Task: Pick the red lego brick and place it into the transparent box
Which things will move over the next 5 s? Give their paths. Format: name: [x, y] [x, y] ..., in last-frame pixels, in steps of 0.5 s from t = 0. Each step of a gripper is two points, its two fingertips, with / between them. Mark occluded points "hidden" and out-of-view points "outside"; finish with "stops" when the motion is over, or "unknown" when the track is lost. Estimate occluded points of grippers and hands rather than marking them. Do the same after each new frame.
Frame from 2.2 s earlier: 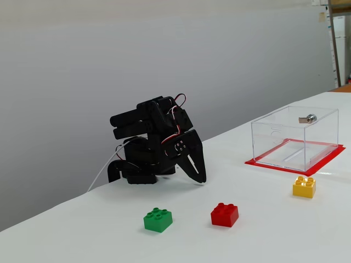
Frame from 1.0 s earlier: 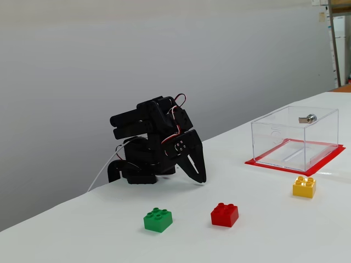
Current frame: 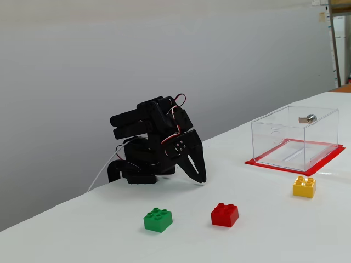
gripper: [202, 181]/[202, 181] [202, 181]/[202, 181] [202, 181]/[202, 181] [207, 179]/[207, 179] [215, 159]/[215, 159] [217, 153]/[217, 153] [214, 169]/[214, 169] [221, 185]/[221, 185] [221, 195]/[221, 195] [227, 194]/[211, 201] [230, 192]/[216, 200]

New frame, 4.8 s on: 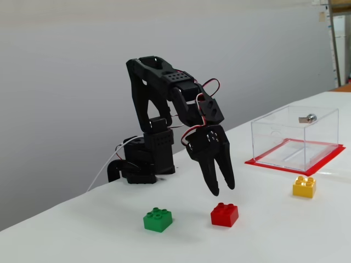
red lego brick: [224, 215] [224, 215] [224, 215] [224, 215] [224, 215] [224, 215] [225, 215] [225, 215] [225, 213] [227, 200] [229, 188]
gripper: [232, 192]/[219, 199] [229, 191]/[210, 202] [227, 199]/[205, 215] [231, 206]/[209, 222] [232, 210]/[210, 226] [231, 211]/[210, 228] [233, 212]/[215, 229] [233, 213]/[215, 229] [230, 215]/[220, 225] [230, 215]/[223, 222] [238, 196]/[230, 201]

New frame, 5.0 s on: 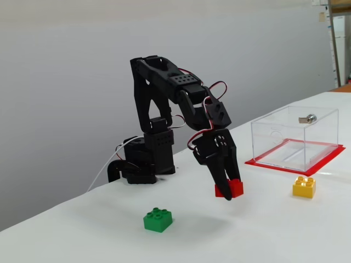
red lego brick: [229, 188] [245, 133] [260, 104] [268, 96] [276, 89] [287, 88] [293, 92] [293, 91] [296, 146] [311, 149] [311, 149]
gripper: [238, 196]/[230, 201] [255, 146]/[244, 152] [269, 117]/[262, 122] [279, 102]/[278, 105] [274, 92]/[279, 94] [282, 96]/[288, 98] [285, 99]/[292, 101] [285, 99]/[292, 101] [284, 98]/[300, 102] [282, 104]/[283, 104] [282, 80]/[282, 80]

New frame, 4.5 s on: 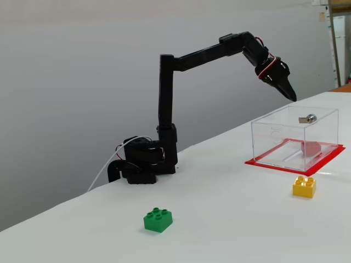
gripper: [282, 104]/[283, 104] [282, 80]/[282, 80] [253, 63]/[253, 63] [228, 97]/[228, 97] [218, 123]/[218, 123] [220, 139]/[220, 139] [217, 166]/[217, 166] [211, 176]/[211, 176] [204, 179]/[204, 179] stops

